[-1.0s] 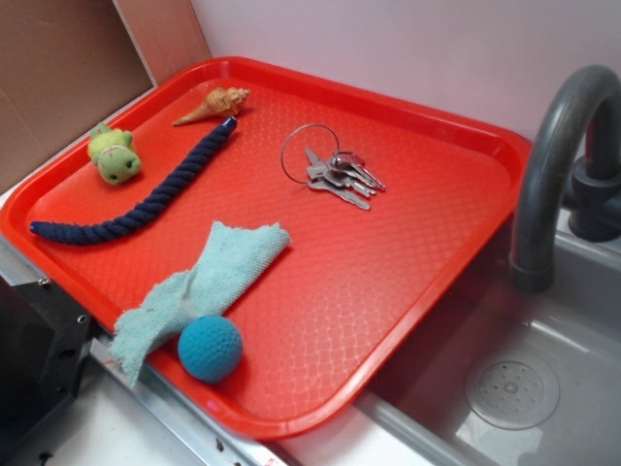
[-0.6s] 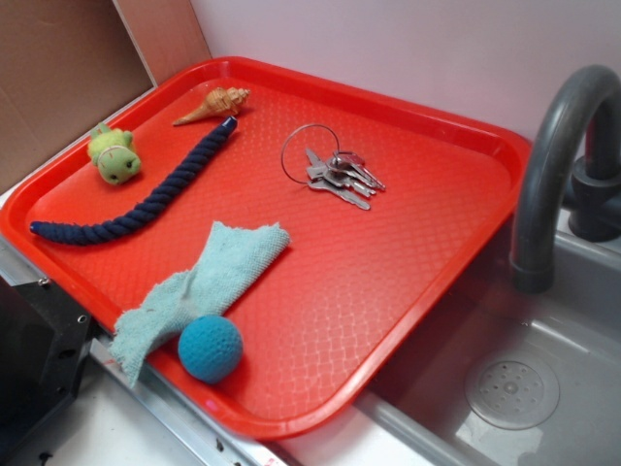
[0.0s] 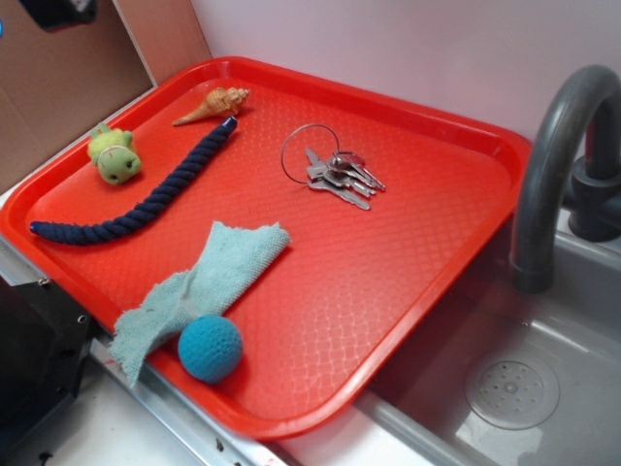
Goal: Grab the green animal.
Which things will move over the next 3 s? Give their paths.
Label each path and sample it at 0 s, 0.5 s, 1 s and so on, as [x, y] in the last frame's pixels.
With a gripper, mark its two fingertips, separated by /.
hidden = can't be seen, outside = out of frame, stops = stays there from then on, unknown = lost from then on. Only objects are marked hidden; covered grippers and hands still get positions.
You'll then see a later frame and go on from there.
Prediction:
green plush turtle: [114, 155] [114, 155] [114, 155] [114, 155] [115, 152] [114, 155] [103, 135]
robot's right gripper: outside/[69, 24] [23, 78]/[94, 39] [45, 120]/[107, 83] [62, 151]/[123, 121] [86, 178]/[145, 152] [97, 182]/[141, 160] [93, 159]/[135, 146]

